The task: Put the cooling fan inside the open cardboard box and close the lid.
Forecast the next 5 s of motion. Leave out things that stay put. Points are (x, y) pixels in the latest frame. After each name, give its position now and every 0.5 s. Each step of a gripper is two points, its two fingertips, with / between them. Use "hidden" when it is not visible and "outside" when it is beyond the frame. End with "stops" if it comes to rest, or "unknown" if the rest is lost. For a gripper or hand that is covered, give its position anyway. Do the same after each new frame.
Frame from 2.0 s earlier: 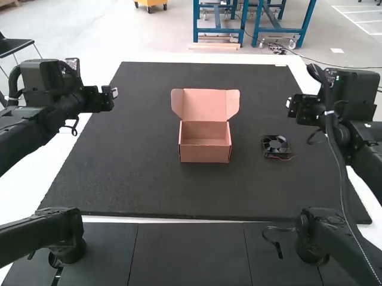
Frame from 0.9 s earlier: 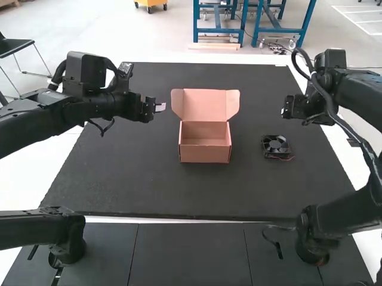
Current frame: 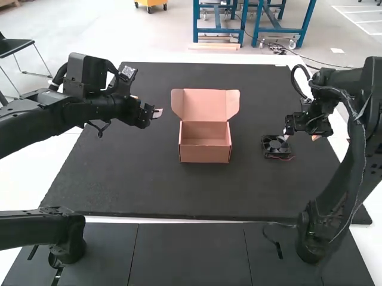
black cooling fan: (276, 147) (276, 147) (276, 147) (276, 147) (276, 147) (276, 147) (276, 147) (277, 147) (276, 144) (273, 139) (269, 133)
robot's left gripper: (134, 101)/(159, 111) (135, 100)/(159, 110) (135, 99)/(159, 109) (135, 97)/(159, 107) (135, 92)/(159, 102) (134, 103)/(157, 114) (132, 109)/(156, 121) (132, 109)/(156, 121) (132, 109)/(156, 120) (132, 107)/(156, 118) (132, 105)/(156, 117)
robot's right gripper: (287, 138)/(311, 138) (286, 136)/(309, 136) (287, 139)/(310, 140) (287, 143)/(310, 143) (286, 148)/(308, 149) (286, 149)/(307, 149) (287, 149)/(303, 150) (287, 149)/(291, 150) (287, 148)/(287, 148) (290, 133)/(290, 133) (286, 134)/(286, 134)

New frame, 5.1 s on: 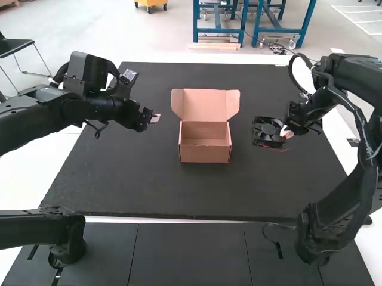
black cooling fan: (269, 132) (238, 136) (215, 136) (200, 138) (204, 132) (205, 129) (204, 127) (204, 133) (205, 138) (206, 142) (206, 144)
robot's left gripper: (132, 105)/(156, 116) (133, 109)/(157, 119) (133, 108)/(157, 117) (133, 107)/(157, 116) (133, 107)/(157, 115) (133, 107)/(158, 115) (133, 106)/(158, 114) (133, 105)/(158, 113) (134, 105)/(158, 112) (134, 103)/(159, 109) (130, 98)/(155, 102)
robot's right gripper: (282, 137)/(282, 137) (242, 139)/(242, 139) (224, 144)/(224, 144) (213, 141)/(213, 141) (217, 133)/(217, 133) (218, 130)/(218, 130) (216, 129)/(216, 129) (217, 133)/(217, 133) (218, 139)/(218, 139) (207, 131)/(224, 136) (207, 116)/(227, 117)

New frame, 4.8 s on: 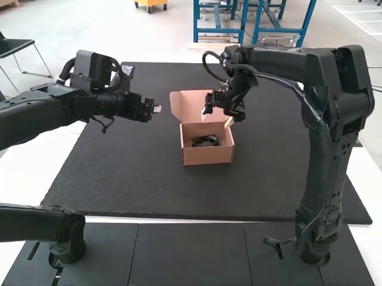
robot's left gripper: (132, 104)/(157, 108) (132, 95)/(157, 98) (132, 95)/(158, 97) (132, 100)/(157, 103) (140, 97)/(164, 98) (146, 100)/(169, 100) (156, 100)/(179, 100) stops
robot's right gripper: (204, 120)/(225, 125) (224, 102)/(244, 99) (227, 104)/(247, 99) (228, 100)/(247, 96) (232, 96)/(251, 93) (230, 97)/(249, 95) (229, 95)/(246, 95) (232, 96)/(241, 96) (233, 94)/(239, 94) (234, 94)/(237, 94) (235, 95)/(235, 95)

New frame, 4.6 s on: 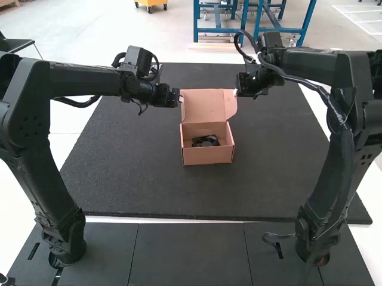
cardboard box with lid: (208, 126) (208, 126) (208, 125) (207, 124) (207, 125) (207, 127) (207, 128) (207, 130) (207, 131) stops
robot's left gripper: (158, 101)/(180, 101) (158, 102)/(181, 101) (158, 103)/(180, 102) (158, 104)/(180, 104) (161, 106)/(183, 106) (159, 111)/(181, 111) (158, 106)/(181, 106) (157, 108)/(180, 108) (156, 116)/(178, 116) (156, 116)/(179, 116) (154, 125)/(177, 126)
robot's right gripper: (235, 94)/(236, 94) (236, 96)/(236, 96) (236, 98)/(236, 98) (237, 105)/(237, 105) (236, 110)/(236, 110) (234, 116)/(234, 116) (229, 118)/(229, 118) (231, 126)/(231, 126) (231, 127)/(231, 127) (232, 132)/(232, 132) (233, 136)/(234, 136)

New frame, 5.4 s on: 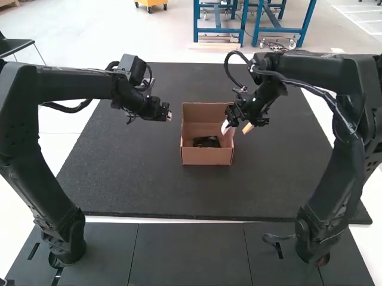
cardboard box with lid: (207, 134) (207, 134) (207, 134) (207, 135) (207, 135) (207, 139) (207, 142) stops
robot's left gripper: (145, 117)/(168, 118) (147, 90)/(171, 91) (159, 90)/(182, 91) (163, 97)/(186, 98) (163, 103)/(186, 106) (162, 113)/(185, 117) (164, 118)/(186, 122) (166, 130)/(187, 135) (168, 137)/(189, 143) (166, 122)/(188, 127) (156, 101)/(179, 104)
robot's right gripper: (225, 133)/(243, 131) (234, 104)/(254, 99) (247, 107)/(269, 99) (248, 112)/(270, 104) (248, 114)/(270, 107) (247, 116)/(269, 108) (246, 117)/(267, 109) (245, 114)/(266, 106) (245, 114)/(266, 106) (245, 109)/(266, 101) (248, 83)/(274, 78)

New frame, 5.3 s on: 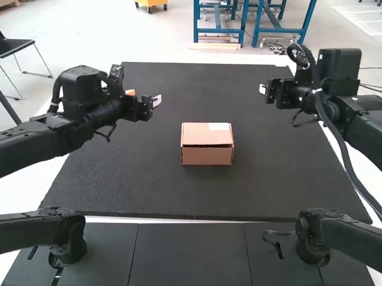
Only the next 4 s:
robot's left gripper: (132, 95)/(157, 98) (107, 105)/(134, 110) (102, 120)/(129, 126) (97, 123)/(124, 128) (88, 130)/(116, 135) (86, 134)/(114, 138) stops
robot's right gripper: (262, 89)/(290, 87) (279, 101)/(308, 100) (278, 123)/(307, 121) (277, 129)/(307, 128) (272, 139)/(300, 137) stops

